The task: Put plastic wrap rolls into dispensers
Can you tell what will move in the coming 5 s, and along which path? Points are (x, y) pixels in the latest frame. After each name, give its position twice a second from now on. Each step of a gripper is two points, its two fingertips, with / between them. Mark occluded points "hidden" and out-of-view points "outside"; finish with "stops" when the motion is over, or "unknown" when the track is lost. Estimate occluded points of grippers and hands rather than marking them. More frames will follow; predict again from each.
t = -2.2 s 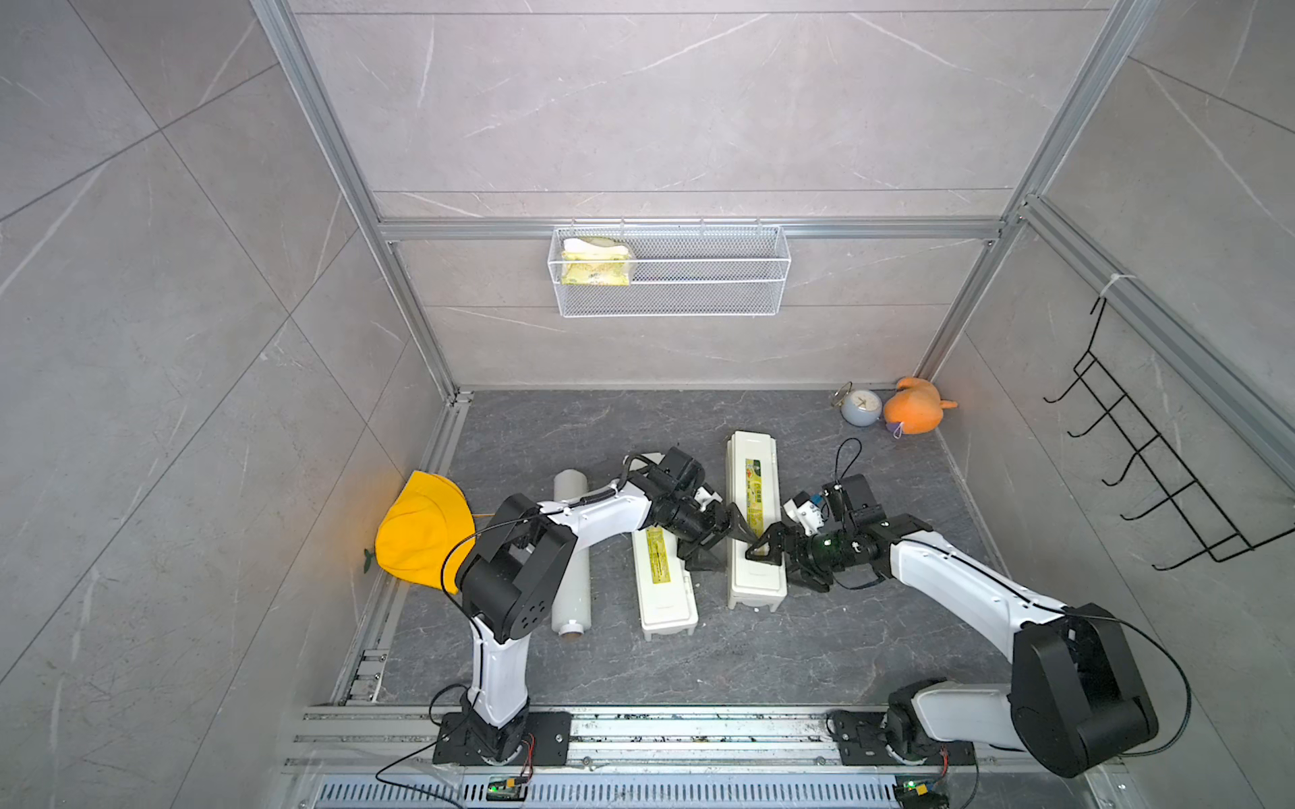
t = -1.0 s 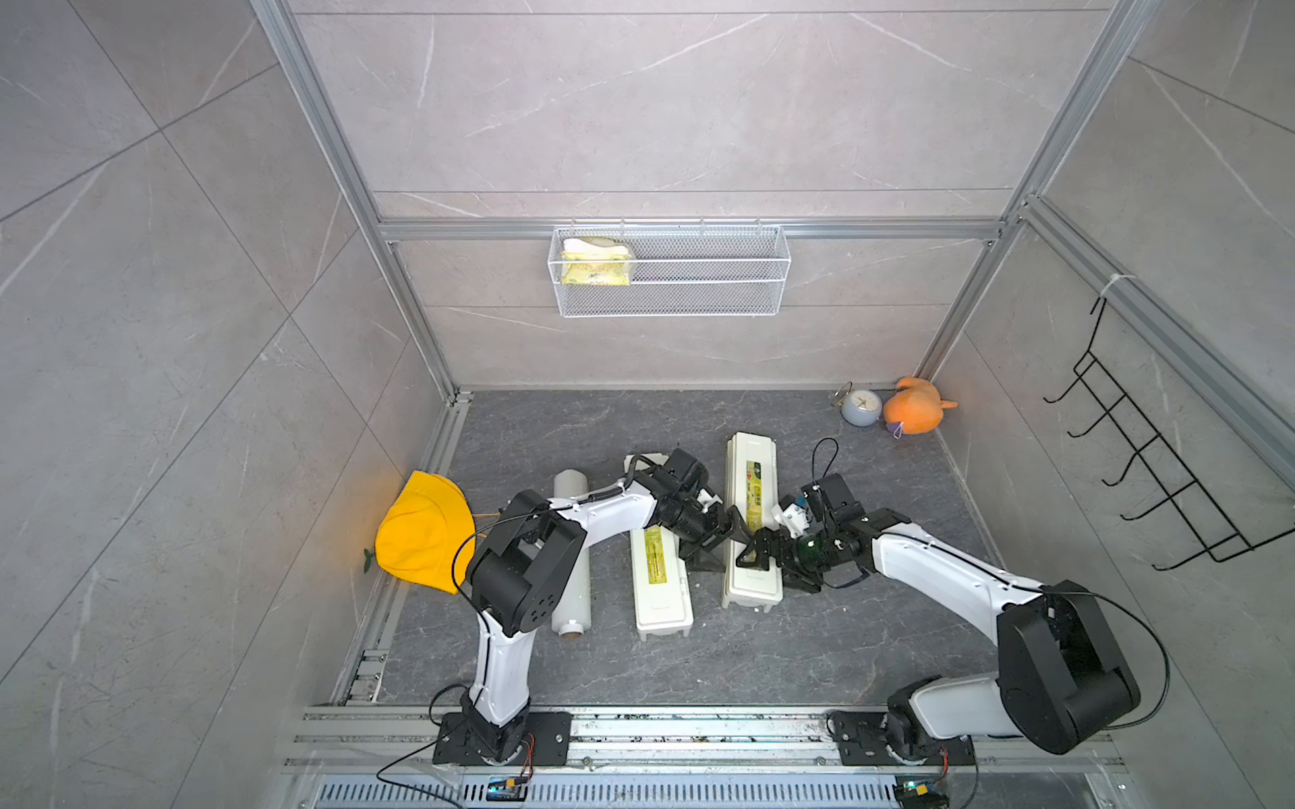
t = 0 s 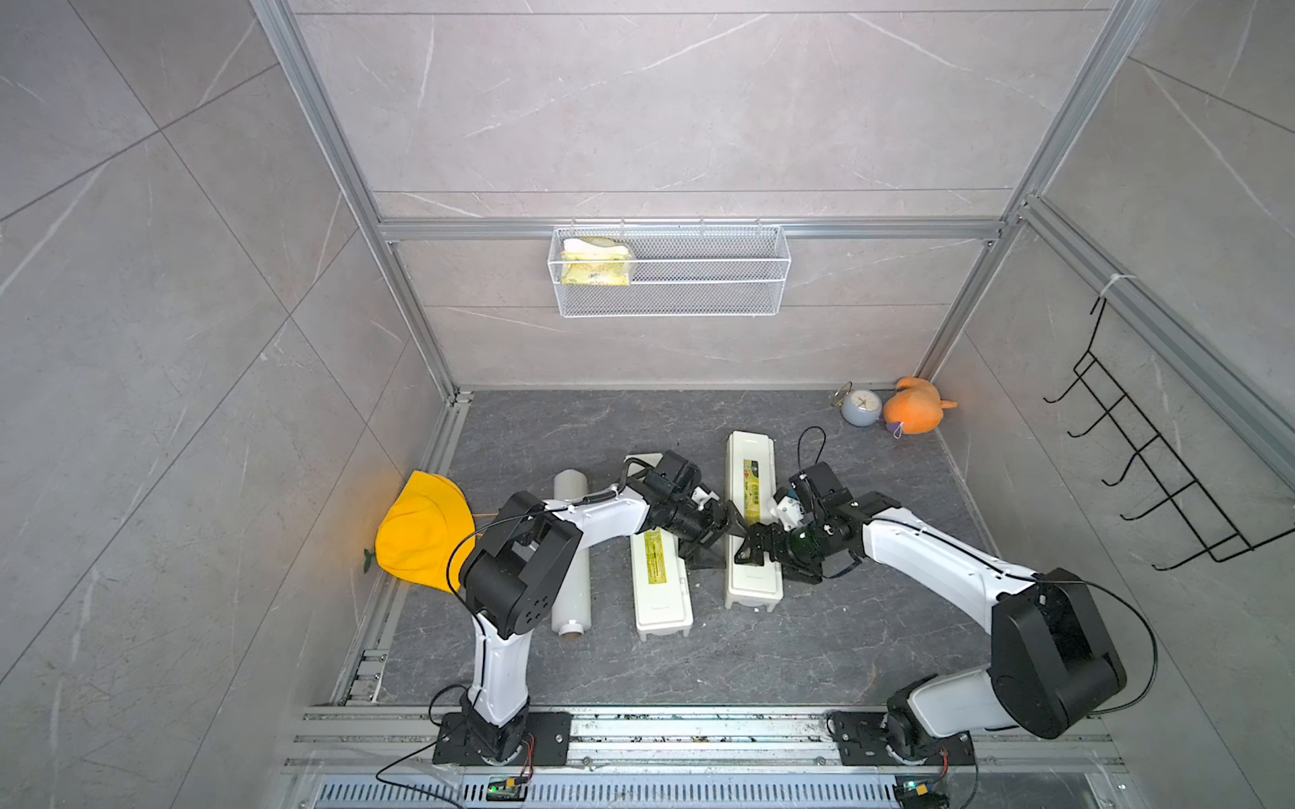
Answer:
robot's left gripper: (729, 566)/(757, 540) (727, 568)/(751, 548) (728, 565)/(746, 552) (733, 565)/(750, 553) (735, 532)/(756, 518) (727, 474)/(751, 454) (743, 465)/(760, 446) (744, 473)/(757, 459) (742, 489)/(760, 473) (722, 478)/(740, 462) (710, 489)/(726, 475)
robot's right gripper: (736, 561)/(776, 575) (734, 561)/(773, 575) (736, 562)/(774, 577) (753, 554)/(786, 574) (759, 502)/(786, 521) (755, 466)/(781, 487) (754, 459)/(776, 480) (757, 464)/(776, 482) (758, 480)/(796, 495) (744, 486)/(788, 494) (741, 489)/(787, 495)

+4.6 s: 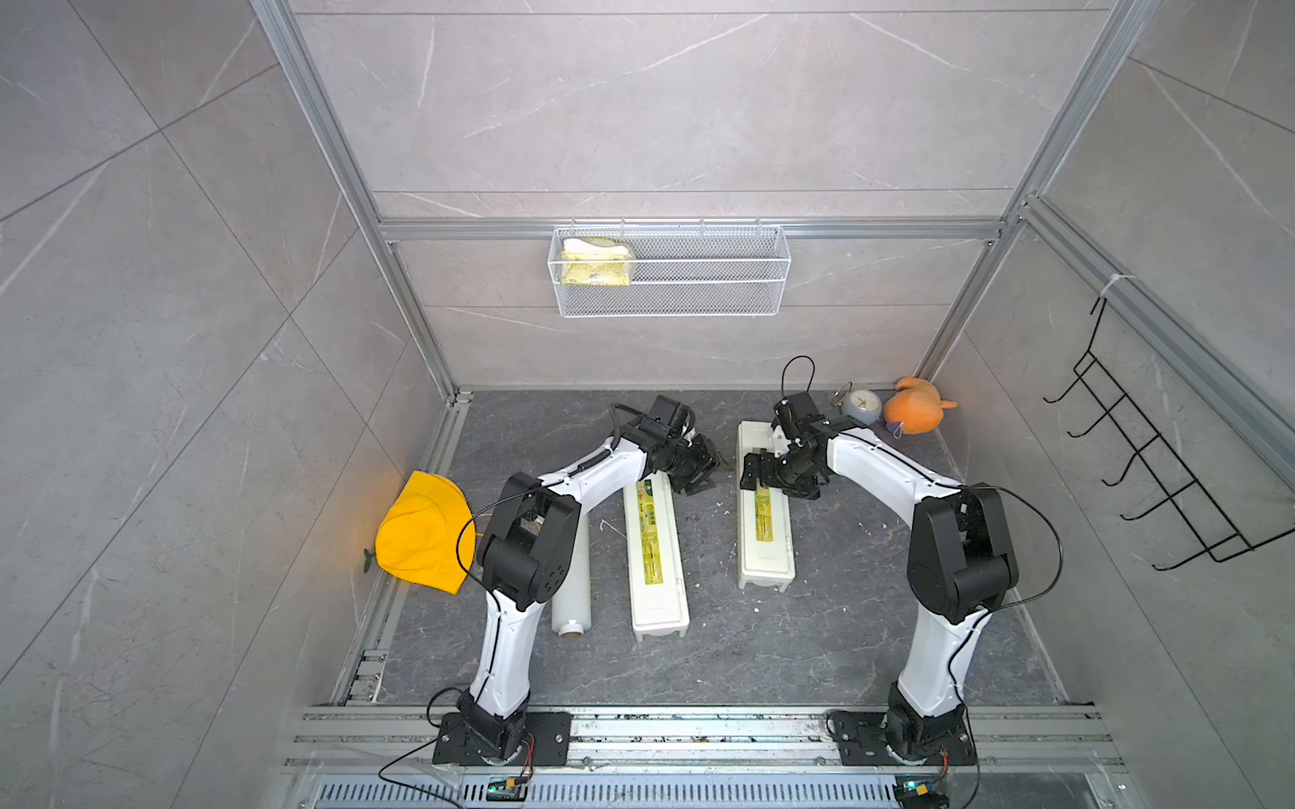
cream dispenser with hinged lid: (763, 504) (763, 504) (761, 505) (759, 508) (763, 508) (776, 510) (791, 514) stops
robot's left gripper: (717, 483)/(734, 468) (710, 489)/(726, 475) (713, 489)/(729, 475) (729, 495)/(746, 479) (743, 491)/(763, 472) (744, 498)/(765, 478) (744, 516)/(765, 498) (717, 484)/(741, 466) (607, 523)/(632, 500) (578, 535)/(598, 509) (578, 534)/(597, 508)
robot's right gripper: (742, 487)/(787, 494) (740, 489)/(786, 495) (741, 488)/(782, 496) (739, 488)/(777, 502) (747, 489)/(790, 500) (790, 504)/(838, 515) (795, 513)/(843, 525) (770, 498)/(821, 499) (664, 525)/(715, 516) (615, 498)/(665, 492) (623, 506)/(672, 496)

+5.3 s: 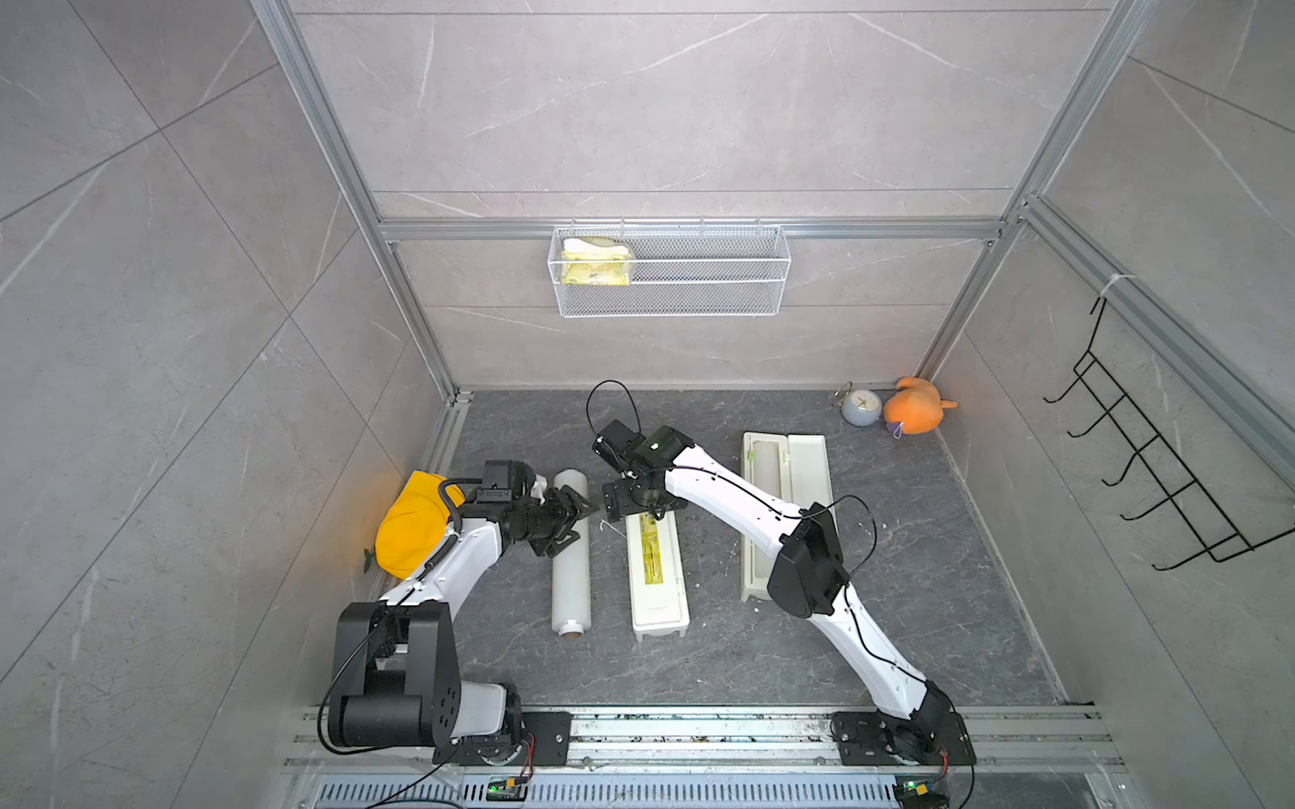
cream dispenser base tray: (654, 548) (654, 548) (654, 548) (655, 548) (662, 550) (683, 521) (674, 515) (672, 511) (672, 506) (672, 506) (660, 510)
cream lid with yellow label: (652, 542) (652, 542) (652, 542) (653, 542) (662, 546) (702, 519) (702, 511) (700, 505) (700, 500) stops
robot's left gripper: (579, 534)/(597, 508) (578, 534)/(596, 508) (578, 534)/(596, 508) (579, 535)/(596, 508) (578, 533)/(595, 507) (592, 487)/(607, 456) (634, 449)/(640, 430) (639, 438)/(643, 422) stops
robot's right gripper: (618, 512)/(667, 502) (621, 508)/(669, 499) (625, 513)/(673, 504) (624, 517)/(670, 510) (629, 525)/(672, 518) (655, 482)/(689, 487) (643, 476)/(665, 481) (643, 471)/(660, 477) (642, 465)/(655, 471) (642, 465)/(656, 471) (667, 454)/(673, 467)

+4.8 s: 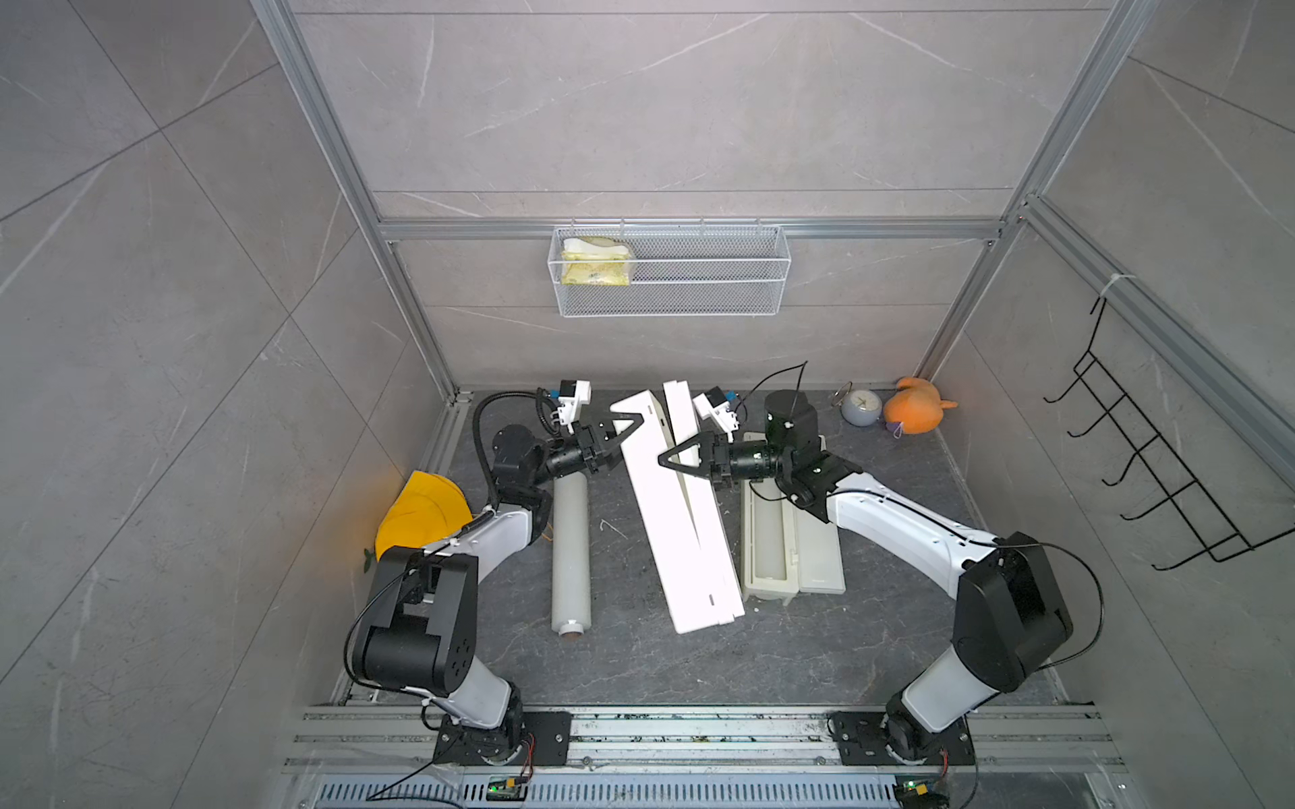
cream dispenser base tray: (666, 512) (650, 506) (634, 509) (629, 516) (627, 524) (628, 525) (629, 526) (630, 526) (635, 526) (652, 532) (652, 555)
cream lid with yellow label: (704, 500) (720, 491) (709, 512) (705, 523) (704, 532) (701, 533) (698, 534) (698, 534) (693, 537) (688, 540) (673, 539)
robot's left gripper: (641, 434)/(641, 419) (619, 433)/(620, 417) (603, 438)/(605, 421) (592, 453)/(597, 435) (595, 458)/(599, 439) (595, 459)/(599, 440) (595, 460)/(600, 441) (595, 462)/(600, 443) (595, 463)/(600, 443) (605, 475)/(614, 454) (605, 500)/(625, 480)
robot's right gripper: (659, 461)/(667, 472) (677, 448)/(697, 460) (674, 483)/(710, 489) (679, 495)/(721, 498) (680, 504)/(726, 504) (671, 501)/(716, 496) (675, 508)/(717, 491) (670, 517)/(713, 502) (663, 509)/(706, 505) (658, 505)/(700, 508) (657, 495)/(699, 501)

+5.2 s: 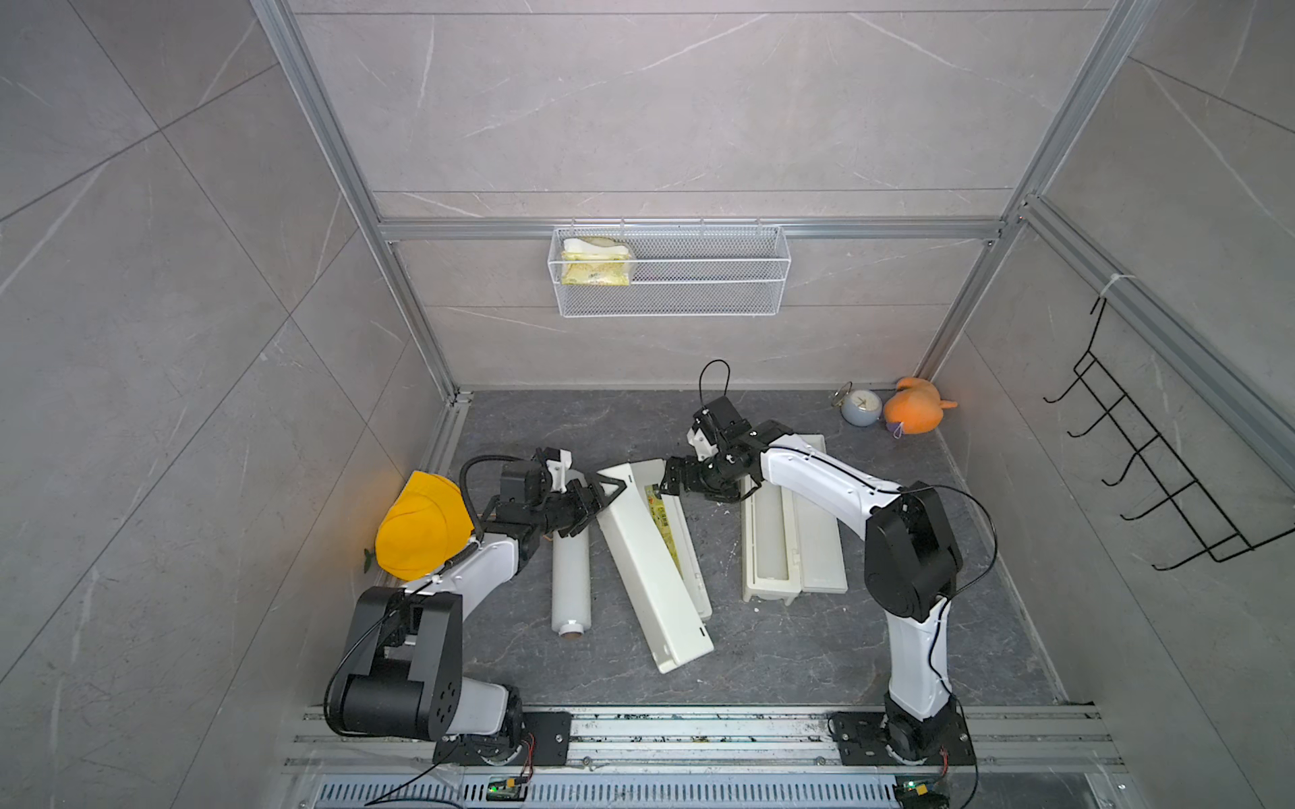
cream dispenser base tray: (652, 564) (655, 557) (660, 541) (662, 532) (671, 523) (700, 514) (710, 515) (703, 529) stops
cream lid with yellow label: (668, 538) (668, 538) (668, 538) (668, 538) (667, 538) (666, 540) (666, 540) (655, 544) (645, 546) stops
robot's left gripper: (602, 506)/(623, 486) (605, 498)/(625, 480) (617, 479)/(630, 463) (622, 468)/(629, 449) (591, 436)/(591, 416) (567, 465)/(583, 440) (548, 515)/(577, 487) (547, 525)/(577, 496) (536, 544)/(572, 517) (547, 561)/(586, 540) (556, 556)/(593, 547)
robot's right gripper: (662, 491)/(705, 497) (661, 498)/(700, 504) (627, 532)/(644, 535) (627, 523)/(628, 523) (644, 513)/(645, 513) (668, 492)/(669, 492) (680, 494)/(682, 493) (674, 523)/(675, 523) (672, 521)/(673, 520) (666, 523)/(690, 521) (692, 512)/(719, 510)

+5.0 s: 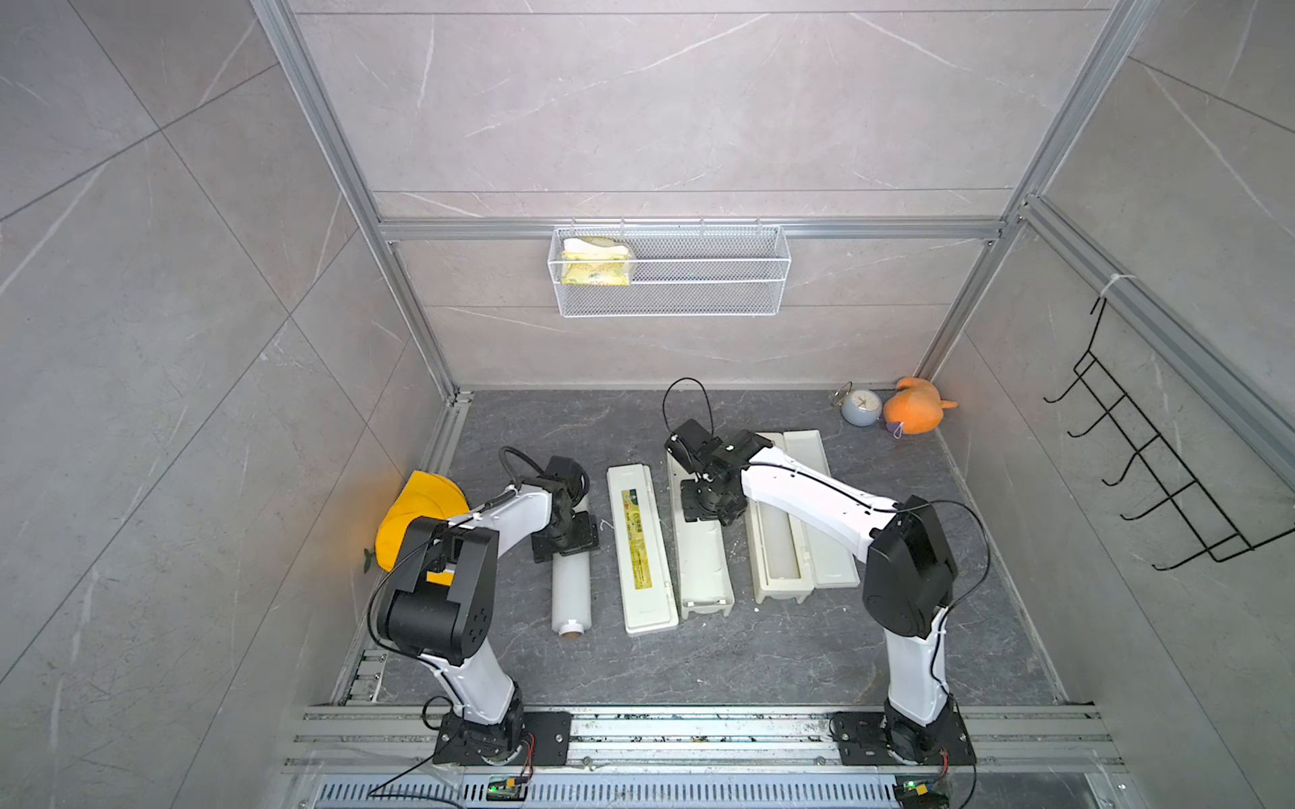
plastic wrap roll: (571, 552) (569, 554) (639, 508) (687, 511) (696, 524) stops
robot's left gripper: (556, 556)/(593, 547) (554, 555)/(587, 549) (625, 495)/(660, 489) (684, 501)/(718, 497) (678, 515)/(710, 511) (678, 522)/(711, 517) (677, 514)/(718, 506) (610, 508)/(651, 490) (537, 564)/(573, 536) stops
robot's right gripper: (692, 512)/(719, 510) (728, 515)/(755, 516) (753, 517)/(780, 519) (762, 527)/(790, 529) (764, 528)/(791, 531) (763, 527)/(791, 530) (761, 528)/(792, 530) (697, 520)/(741, 514) (609, 527)/(661, 514) stops

